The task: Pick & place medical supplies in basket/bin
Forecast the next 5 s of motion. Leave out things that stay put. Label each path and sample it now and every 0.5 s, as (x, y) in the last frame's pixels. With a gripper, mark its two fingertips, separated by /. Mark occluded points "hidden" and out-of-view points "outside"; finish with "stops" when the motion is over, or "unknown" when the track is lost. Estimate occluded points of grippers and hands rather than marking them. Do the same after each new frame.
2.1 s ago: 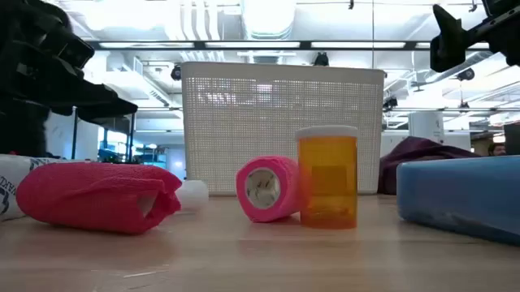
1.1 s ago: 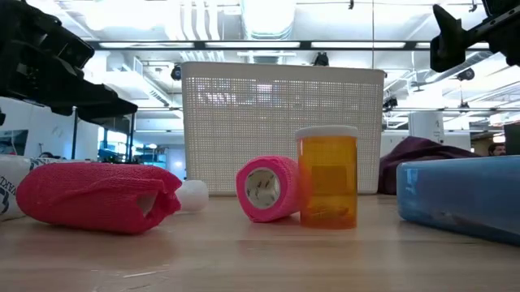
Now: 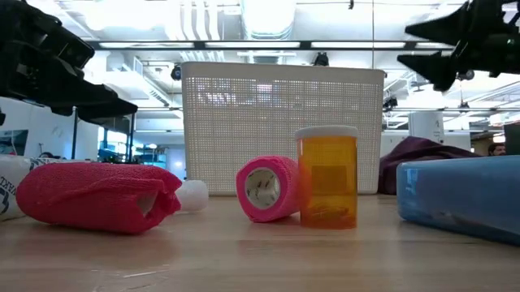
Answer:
small red and white bottle: hidden hidden hidden hidden hidden hidden hidden hidden (390, 4) (336, 45) hidden
robot's left gripper: (133, 114)/(113, 106) (133, 104)/(129, 68) (112, 92)/(101, 49) (108, 103)/(98, 61) (108, 103)/(98, 61) (109, 103)/(97, 61) (109, 103)/(98, 61) (109, 103)/(98, 61) (109, 101)/(98, 59) (112, 86)/(100, 43) (98, 74)/(81, 26)
robot's right gripper: (404, 30)/(395, 58) outside/(405, 54) (518, 70)/outside (462, 10)/(496, 77) outside outside outside outside (361, 4)/(375, 22) (310, 42)/(321, 51) (297, 67)/(317, 78)

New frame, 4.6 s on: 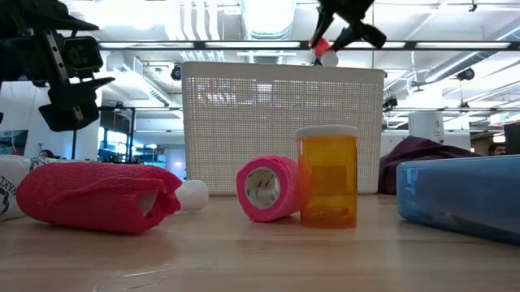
white gauze roll: (177, 196) (177, 196) (177, 196) (177, 196) (177, 196) (177, 196) (177, 196) (169, 196) (185, 86) (228, 48) (257, 40)
robot's left gripper: (110, 84)/(98, 39) (98, 74)/(81, 26) (101, 56)/(85, 7) (100, 63)/(92, 14) (127, 113)/(126, 87) (145, 151)/(142, 142) (178, 193)/(193, 197) (147, 213)/(158, 221) (169, 132)/(171, 130) outside (255, 59)/(268, 50)
robot's right gripper: (310, 50)/(322, 58) (296, 63)/(318, 73) (334, 40)/(351, 58) (354, 57)/(361, 75) (392, 48)/(405, 64) (430, 31)/(449, 50) (456, 27)/(460, 47) (439, 38)/(439, 51) (441, 21)/(455, 36) outside/(505, 19) outside

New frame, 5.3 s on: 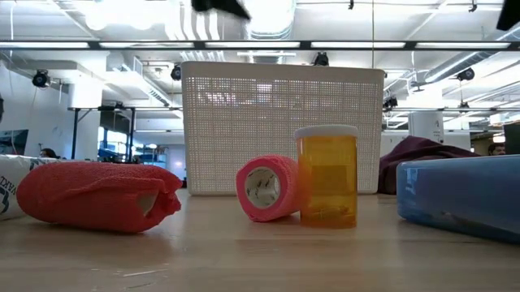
orange pill bottle with white cap: (327, 177) (327, 177) (327, 177) (328, 168) (330, 124) (333, 80) (335, 45) hidden hidden hidden hidden
pink bandage roll: (271, 188) (271, 188) (271, 188) (269, 188) (256, 188) (243, 188) (233, 188) (237, 189) (240, 189) stops
robot's left gripper: (250, 16)/outside (174, 7)/outside (92, 19)/outside (75, 27)/outside (74, 30)/outside (72, 36)/outside (76, 39)/outside (84, 42)/(72, 4) (84, 35)/outside (111, 47)/(95, 5) (217, 137)/(242, 117)
robot's right gripper: outside/(508, 29) (450, 50)/(405, 86) (365, 137)/(351, 152) (311, 134)/(316, 157) (319, 180)/(322, 189) (320, 179)/(321, 183) outside/(313, 21) (291, 57)/(302, 62) (277, 88)/(294, 95) (334, 23)/(350, 40) (463, 37)/(493, 48)

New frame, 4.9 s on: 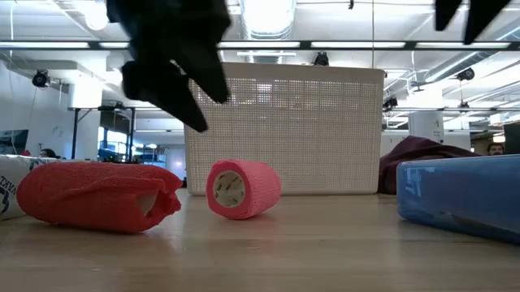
pink bandage roll: (244, 189) (246, 189) (253, 187) (250, 173) (244, 93) (238, 0) hidden hidden hidden hidden hidden
long red bandage roll: (99, 197) (99, 197) (99, 197) (99, 197) (99, 197) (99, 197) (99, 197) (99, 197) (99, 197) (120, 149) (175, 70)
robot's left gripper: (208, 126)/(228, 102) (229, 187)/(266, 184) (235, 205)/(277, 200) (222, 212)/(245, 214) (262, 70)/(280, 53) (226, 47)/(236, 42) (211, 58)/(220, 48) (106, 62)/(49, 26) (107, 163)/(24, 158) (102, 216)/(54, 228) (202, 1)/outside
robot's right gripper: (442, 32)/(469, 45) outside outside outside outside (430, 79)/(457, 100) (377, 59)/(393, 87) (370, 58)/(371, 99) (408, 44)/(398, 93) (454, 33)/(435, 88) (425, 5)/(426, 46)

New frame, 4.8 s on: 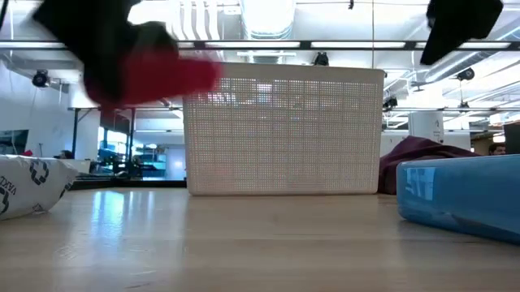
long red bandage roll: (152, 78) (210, 57) hidden hidden hidden hidden hidden hidden hidden hidden hidden
robot's left gripper: (136, 110)/(129, 109) (236, 14)/(238, 12) (226, 52)/(235, 42) (208, 4)/outside (199, 25)/outside (187, 30)/(192, 0) (185, 33)/(190, 4) (180, 36)/(186, 6) (137, 23)/outside (53, 39)/(49, 11) outside
robot's right gripper: (432, 24)/(426, 68) (415, 5)/(422, 42) (422, 18)/(431, 54) outside outside outside outside outside outside/(393, 12) (318, 60)/(332, 72) (300, 14)/(320, 39)

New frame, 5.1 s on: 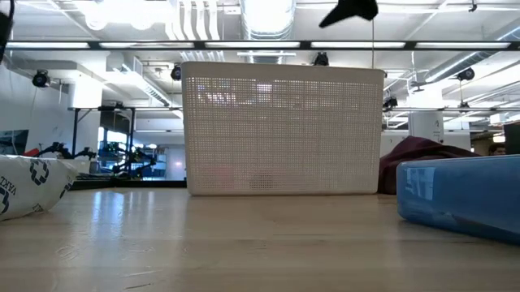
white package with blue print: (16, 187) (18, 187) (61, 194) (61, 174) (61, 154) (61, 142) hidden hidden (297, 36) hidden hidden
robot's left gripper: outside outside outside/(18, 137) outside outside/(41, 159) (28, 186)/(68, 129) (63, 75)/(83, 6) outside outside outside outside
robot's right gripper: outside/(319, 28) outside/(327, 20) (161, 24)/(218, 120) (66, 116)/(143, 216) (23, 95)/(101, 198) (25, 54)/(94, 156) (113, 28)/(143, 83) outside (295, 27)/(305, 39) (278, 61)/(294, 73) (354, 26)/(372, 40)

